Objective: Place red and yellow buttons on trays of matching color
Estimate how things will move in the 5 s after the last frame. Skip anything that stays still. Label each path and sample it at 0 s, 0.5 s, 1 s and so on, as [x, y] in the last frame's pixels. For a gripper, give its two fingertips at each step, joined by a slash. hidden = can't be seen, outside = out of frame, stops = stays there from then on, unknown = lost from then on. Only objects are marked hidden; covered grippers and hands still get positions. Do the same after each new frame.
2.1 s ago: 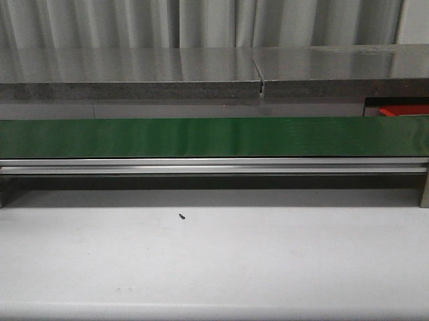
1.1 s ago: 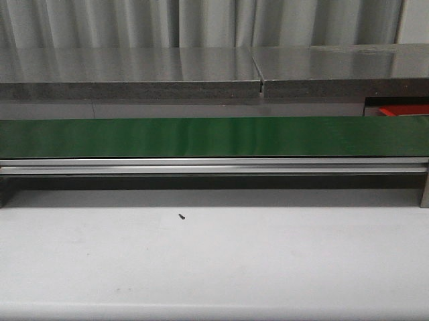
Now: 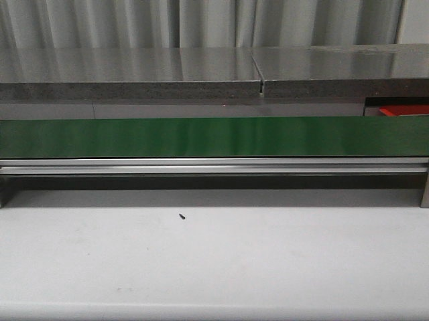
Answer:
red push button: hidden hidden hidden hidden hidden [5, 116] [23, 115] [42, 115] [64, 115] [85, 114] [110, 114]

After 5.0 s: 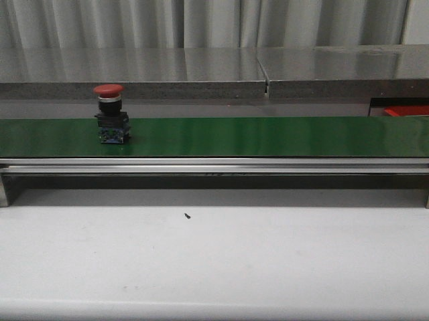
red push button: [111, 114] [131, 114] [151, 114] [171, 114] [193, 114] [214, 114] [235, 114] [257, 113] [280, 113] [303, 113] [325, 113]
yellow push button: hidden hidden hidden hidden [4, 116] [18, 115] [38, 115] [58, 114] [80, 114] [101, 114] [123, 114]
robot's right gripper: outside outside outside outside outside outside outside outside outside outside [398, 62]/outside

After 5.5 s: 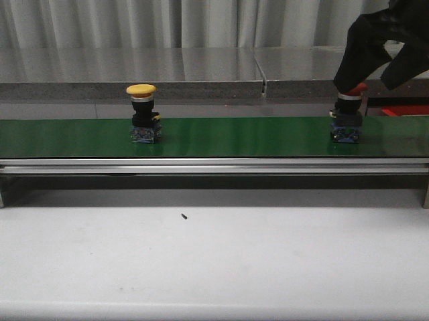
red push button: [348, 113] [372, 88] [391, 68] hidden [427, 106] [427, 112] stops
yellow push button: [144, 114] [166, 114] [188, 114] [210, 113] [232, 113] [255, 113] [276, 112] [296, 112] [320, 112] [343, 112] [366, 112]
robot's right gripper: [346, 83]/[383, 84] [348, 98]/[367, 97] [391, 34]/[410, 36] outside [418, 94]/outside [414, 106]/outside [415, 64]/outside outside outside outside [387, 94]/[422, 93]

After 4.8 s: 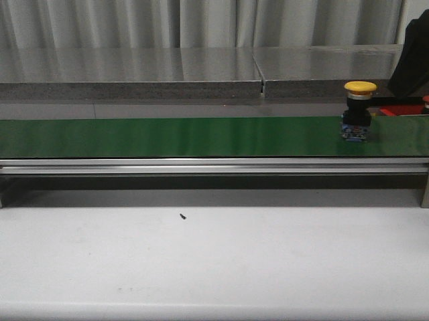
yellow push button: [358, 112] [379, 112] [398, 114] hidden hidden hidden hidden hidden hidden hidden hidden
robot's right gripper: [403, 85]/outside [372, 95]/[405, 93] [373, 106]/[390, 106] outside outside outside outside outside outside outside outside

